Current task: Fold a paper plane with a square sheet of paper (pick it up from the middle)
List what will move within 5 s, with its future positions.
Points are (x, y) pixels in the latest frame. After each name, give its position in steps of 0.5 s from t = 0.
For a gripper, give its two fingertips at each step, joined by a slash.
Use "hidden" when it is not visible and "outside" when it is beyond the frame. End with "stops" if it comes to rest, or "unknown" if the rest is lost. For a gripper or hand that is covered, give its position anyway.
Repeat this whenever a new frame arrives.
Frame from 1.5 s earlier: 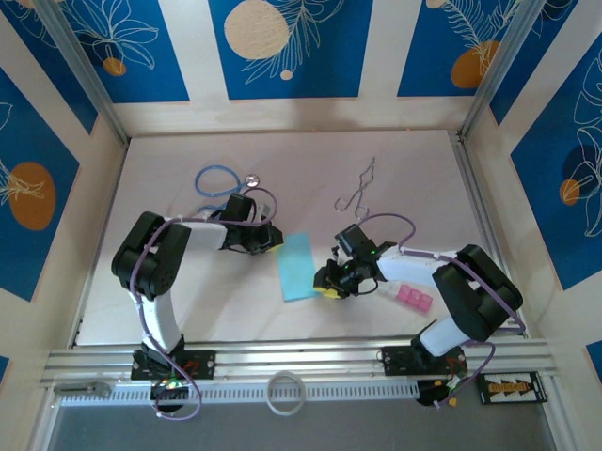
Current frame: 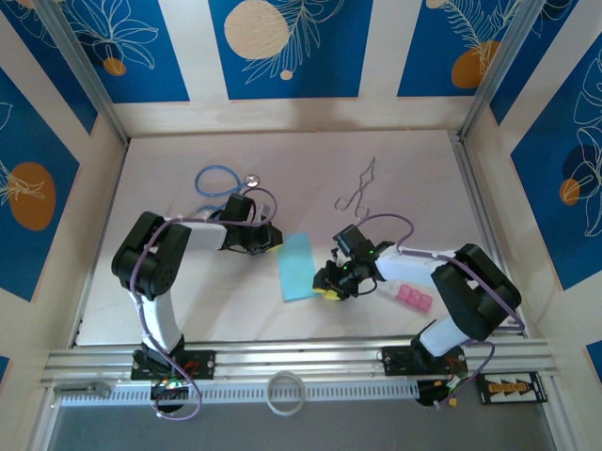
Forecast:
robot's right gripper: (316, 290)/(325, 294) (309, 284)/(318, 289) (312, 282)/(321, 286) (311, 289)/(320, 293) (305, 286)/(313, 290) (309, 287)/(318, 291) (310, 292)/(319, 296) (305, 285)/(314, 289) (304, 297)/(314, 302) (302, 294)/(311, 300) (309, 293)/(319, 301)

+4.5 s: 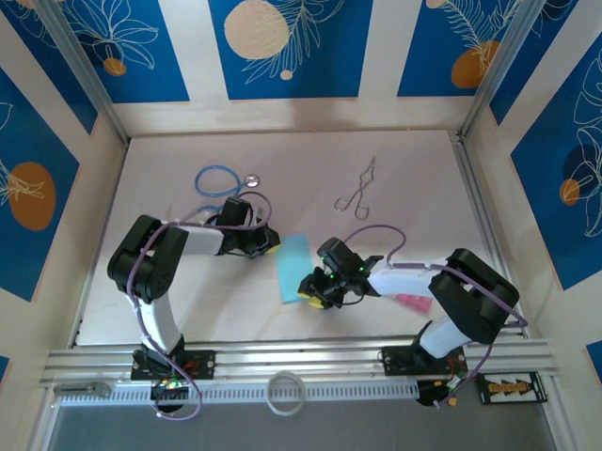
light blue folded paper: (295, 269) (295, 269) (295, 269) (295, 264) (293, 263) (297, 261) stops
robot's right gripper: (302, 294)/(311, 300) (309, 293)/(319, 301) (309, 292)/(318, 299) (305, 283)/(313, 289) (302, 275)/(311, 281) (302, 267)/(314, 272) (299, 260)/(312, 264) (302, 256)/(315, 259) (303, 250)/(312, 253) (302, 247)/(310, 249) (304, 257)/(311, 259)

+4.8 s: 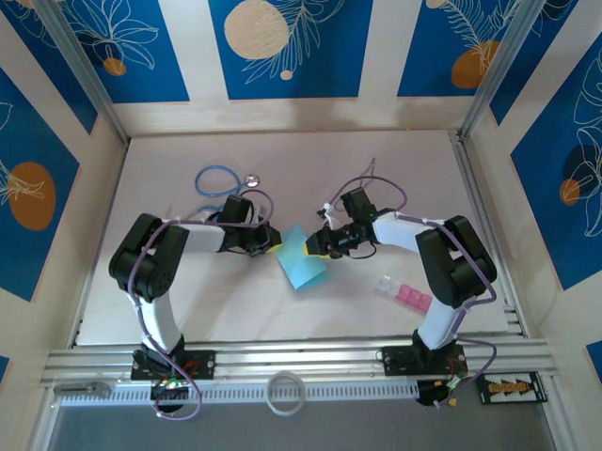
robot's left gripper: (281, 245)/(282, 243) (281, 244)/(283, 243) (281, 245)/(284, 243) (284, 235)/(289, 232) (293, 253)/(295, 252) (291, 257)/(293, 256) (292, 251)/(300, 252) (298, 268)/(308, 282) (301, 270)/(310, 285) (304, 276)/(305, 277) (304, 271)/(304, 271)
robot's right gripper: (304, 253)/(311, 255) (303, 260)/(309, 262) (304, 259)/(306, 260) (313, 263)/(313, 263) (310, 262)/(312, 263) (307, 259)/(312, 262) (310, 259)/(310, 259) (308, 256)/(308, 256) (309, 257)/(309, 257) (309, 257)/(310, 257) (321, 245)/(329, 252)

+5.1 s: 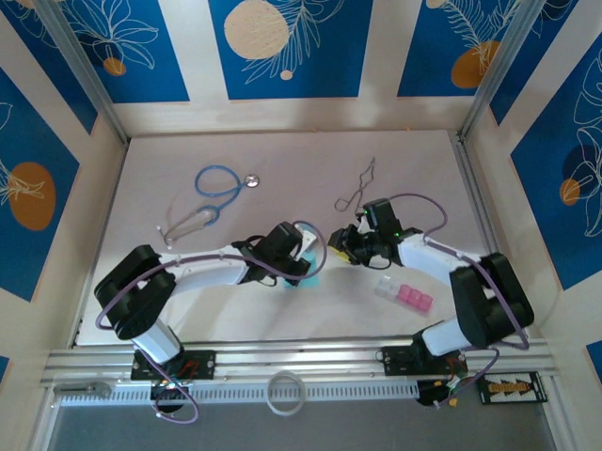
robot's right gripper: (329, 246)/(337, 253) (327, 267)/(328, 267) (322, 280)/(322, 280) (323, 279)/(323, 279) (322, 279)/(323, 280) (321, 279)/(321, 279) (321, 279)/(321, 279) (321, 279)/(321, 279) (320, 279)/(321, 279) (320, 278)/(321, 278) (307, 268)/(307, 268)

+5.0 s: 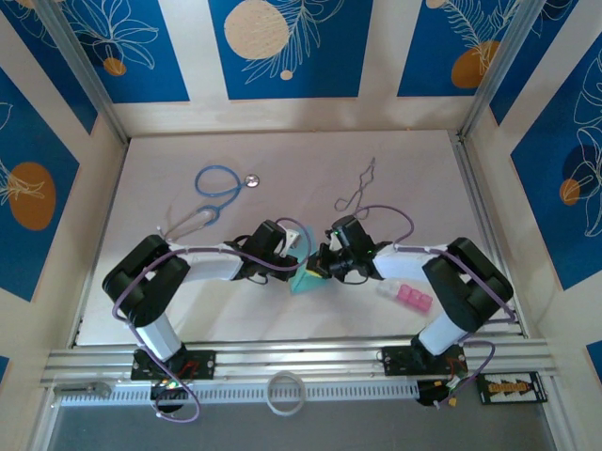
robot's left gripper: (294, 268)/(294, 268) (294, 268)/(294, 268) (294, 268)/(294, 268) (294, 268)/(294, 268) (293, 268)/(293, 268) (293, 268)/(293, 268) (293, 268)/(293, 268) (292, 268)/(293, 268) (284, 265)/(291, 267) (298, 263)/(298, 263) (305, 276)/(306, 276)
robot's right gripper: (307, 268)/(307, 268) (301, 267)/(301, 268) (303, 272)/(303, 272) (305, 260)/(306, 260) (310, 263)/(310, 264) (314, 257)/(315, 258) (321, 250)/(322, 250) (307, 257)/(307, 257) (309, 261)/(309, 262) stops

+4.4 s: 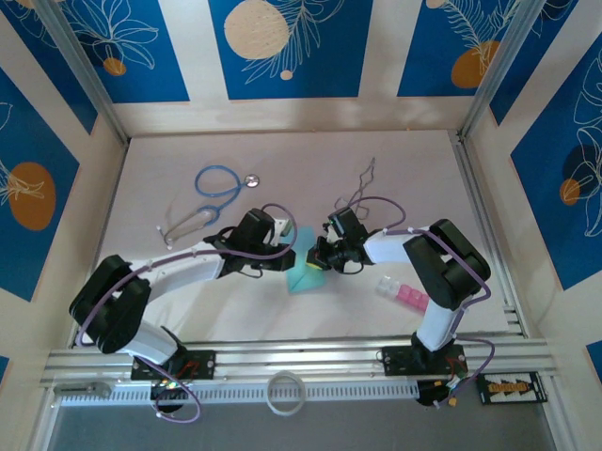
robot's left gripper: (293, 260)/(293, 260) (305, 276)/(305, 276) (302, 283)/(303, 283) (299, 288)/(300, 288) (293, 295)/(293, 295) (300, 275)/(300, 275) stops
robot's right gripper: (309, 261)/(309, 262) (309, 261)/(310, 262) (309, 261)/(310, 262) (309, 262)/(310, 262) (309, 262)/(310, 262) (309, 262)/(309, 262) (309, 262)/(310, 262) (303, 268)/(303, 269) (313, 261)/(313, 261) (326, 250)/(326, 250) (315, 256)/(316, 256)

